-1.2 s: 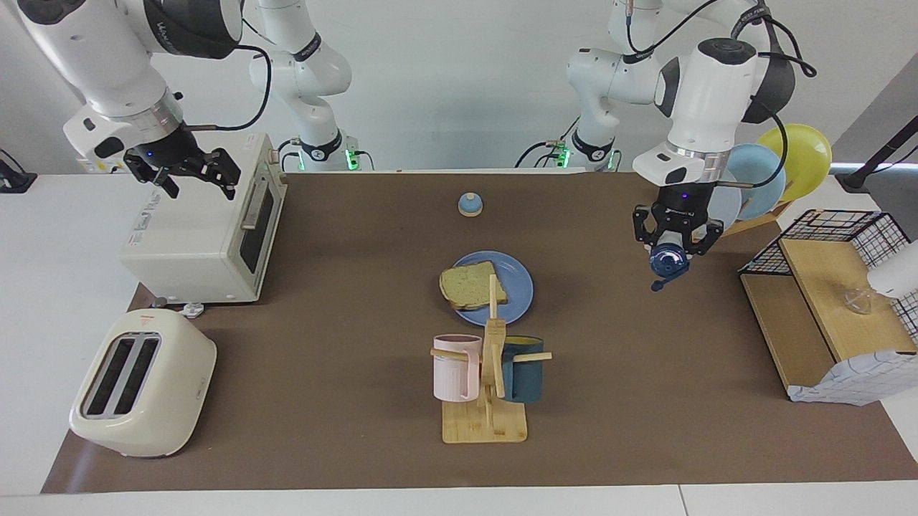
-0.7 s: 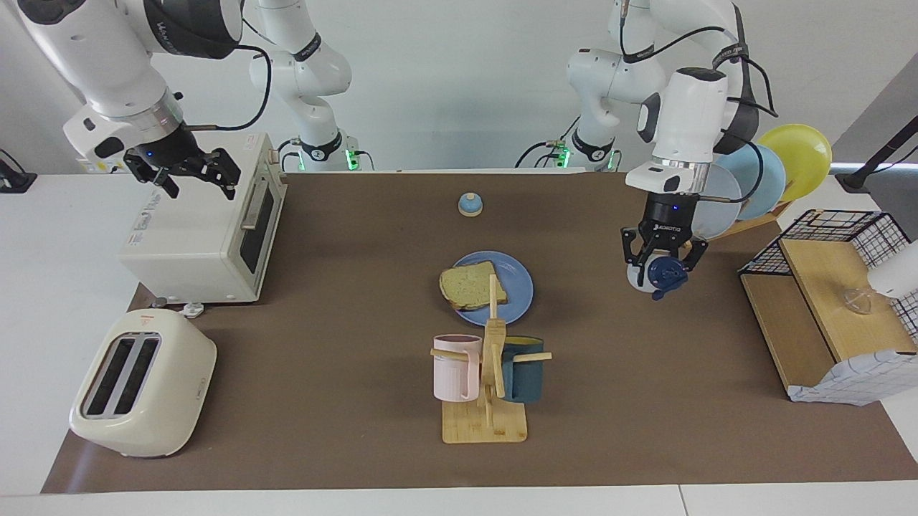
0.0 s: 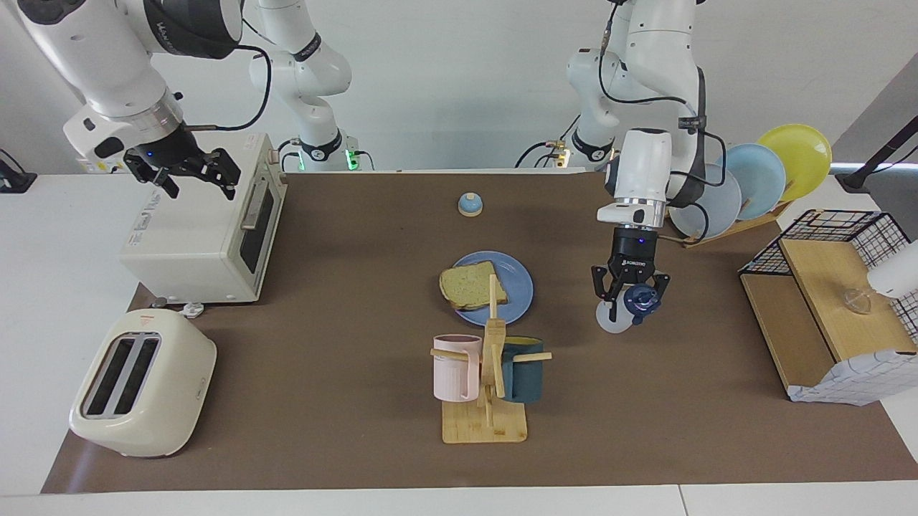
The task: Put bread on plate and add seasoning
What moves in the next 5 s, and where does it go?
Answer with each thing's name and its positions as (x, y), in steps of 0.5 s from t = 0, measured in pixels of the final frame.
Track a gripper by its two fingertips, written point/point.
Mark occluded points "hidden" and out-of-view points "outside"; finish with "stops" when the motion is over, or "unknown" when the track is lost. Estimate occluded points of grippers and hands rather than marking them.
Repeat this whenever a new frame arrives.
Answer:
seasoning bottle with blue cap: (627, 308) (621, 315) (610, 338) (602, 341) (602, 341) (601, 336) stops
robot's left gripper: (616, 322)/(636, 324) (610, 330)/(630, 332) (600, 352)/(619, 354) (593, 355)/(612, 357) (594, 354)/(611, 356) (587, 348)/(616, 352) (580, 341)/(621, 346) (582, 337)/(624, 342) (587, 318)/(628, 323) (590, 301)/(632, 305) (597, 269)/(640, 274)

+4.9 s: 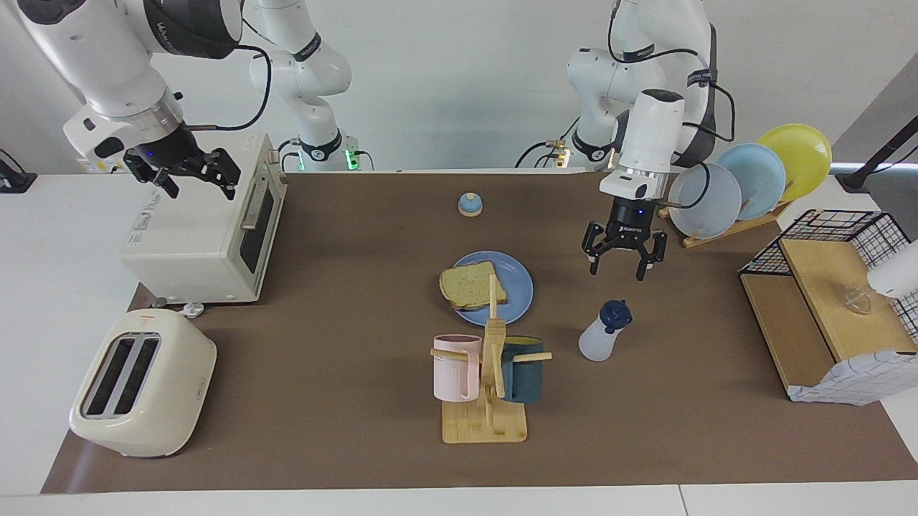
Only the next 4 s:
robot's left gripper: (597, 274)/(640, 279) (604, 248)/(650, 253) (626, 216)/(676, 218) (646, 199)/(694, 199) (663, 194)/(709, 194) (696, 185)/(742, 182) (697, 198)/(742, 195) (693, 213)/(737, 210) (701, 194)/(747, 191)

